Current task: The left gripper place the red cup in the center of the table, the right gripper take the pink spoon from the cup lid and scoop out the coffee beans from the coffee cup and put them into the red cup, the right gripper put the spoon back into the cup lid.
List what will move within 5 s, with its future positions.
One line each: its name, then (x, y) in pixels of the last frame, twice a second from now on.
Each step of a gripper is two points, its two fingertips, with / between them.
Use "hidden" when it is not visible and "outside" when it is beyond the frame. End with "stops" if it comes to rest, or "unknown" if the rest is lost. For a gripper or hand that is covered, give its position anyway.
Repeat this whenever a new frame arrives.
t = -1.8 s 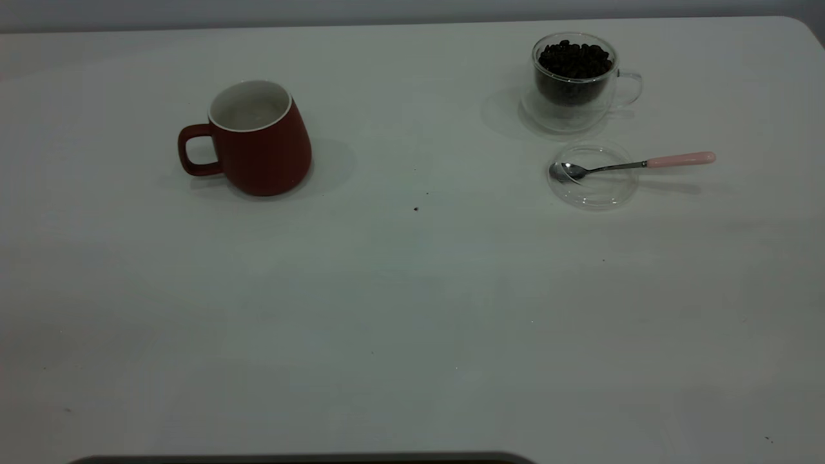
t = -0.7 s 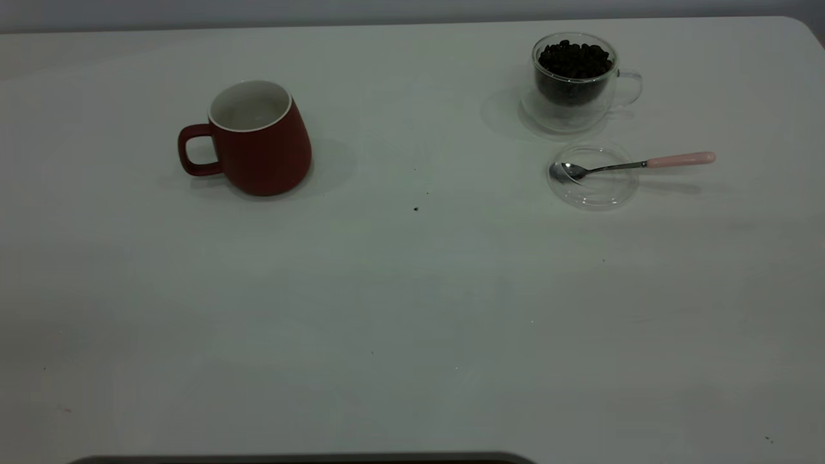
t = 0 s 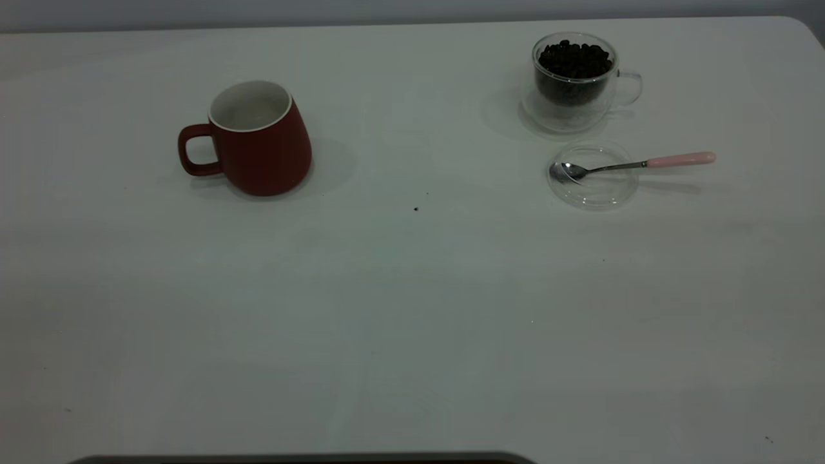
red cup: (254, 138) (254, 138) (254, 138) (254, 138) (270, 139) (293, 142) (341, 147) (367, 150) stops
robot's left gripper: outside outside outside (117, 60)/(137, 99) (201, 113)/(205, 149) (259, 125)/(256, 163) (325, 128)/(322, 169) (162, 10)/(177, 50) outside outside outside

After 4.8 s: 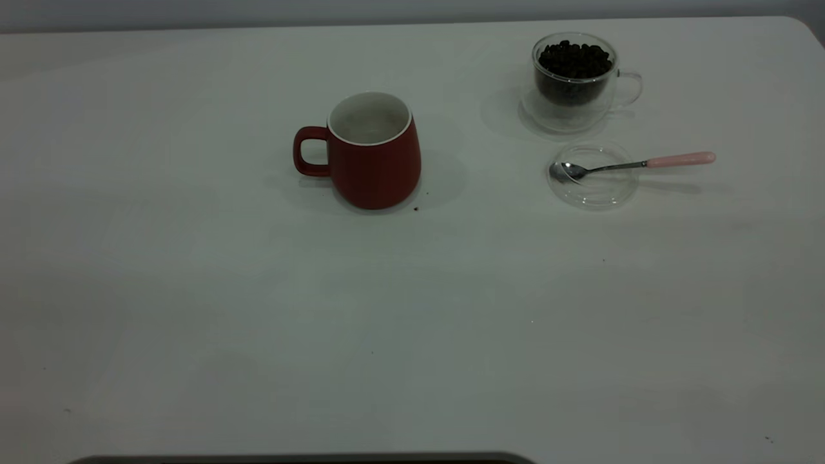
robot's right gripper: outside outside outside outside outside outside (673, 55)/(724, 73) (752, 103)/(788, 132) (721, 119)/(738, 156) (674, 141)/(690, 177) (647, 147)/(664, 182)

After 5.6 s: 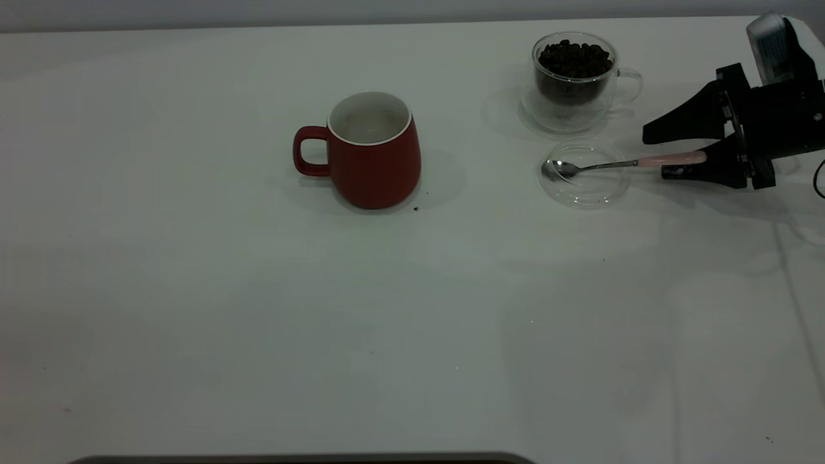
pink-handled spoon: (625, 164) (625, 163) (625, 159) (659, 99) (622, 22) (627, 51) (634, 57) (637, 59) (635, 55) (650, 46) (667, 32)
glass cup of coffee beans: (575, 82) (575, 82) (575, 82) (575, 82) (575, 82) (577, 82) (588, 80) stops
spoonful of coffee beans: (571, 63) (571, 63) (571, 63) (571, 63) (571, 63) (572, 64) (578, 67) (581, 67) (577, 65) (585, 59) (594, 44)
robot's right gripper: (647, 136)/(664, 169) (648, 144)/(664, 173) (658, 153)/(661, 158) (707, 85)/(709, 90) outside/(661, 3) (649, 49)/(652, 54) (666, 48)/(670, 53) (665, 49)/(669, 55) (662, 46)/(665, 52) (676, 35)/(678, 41) (690, 33)/(692, 41)

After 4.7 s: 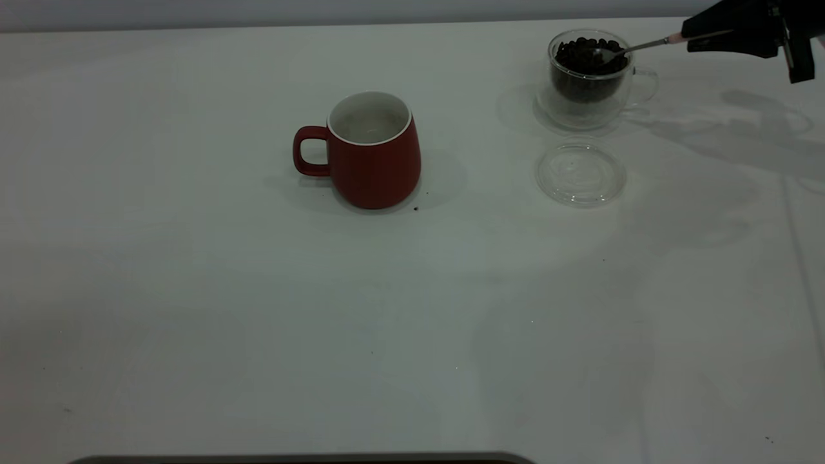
pink-handled spoon: (659, 43) (671, 26) (681, 0) (616, 4) (542, 21) (461, 50) (439, 51) (531, 32) (691, 70) (670, 134) (649, 153)
spoonful of coffee beans: (589, 55) (597, 37) (614, 1) (548, 8) (475, 30) (396, 64) hidden hidden hidden hidden hidden
robot's right gripper: (688, 35)/(690, 42) (702, 21)/(703, 29) outside outside/(689, 1) (543, 15)/(545, 23) (477, 39)/(481, 47) (472, 57)/(475, 59) outside (738, 59)/(740, 65) (708, 124)/(710, 130) (682, 146)/(685, 153)

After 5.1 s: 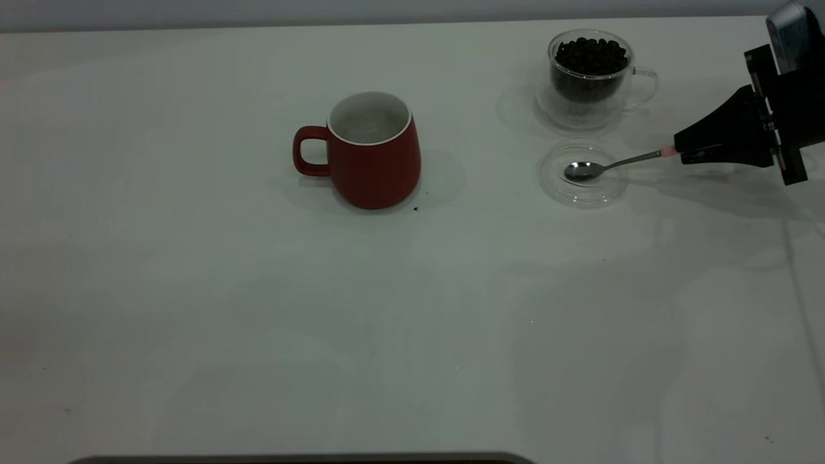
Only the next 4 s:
pink-handled spoon: (644, 157) (626, 163) stops
robot's right gripper: (680, 147)/(684, 154) (675, 138)/(689, 166) (679, 125)/(701, 154) outside outside outside outside outside outside

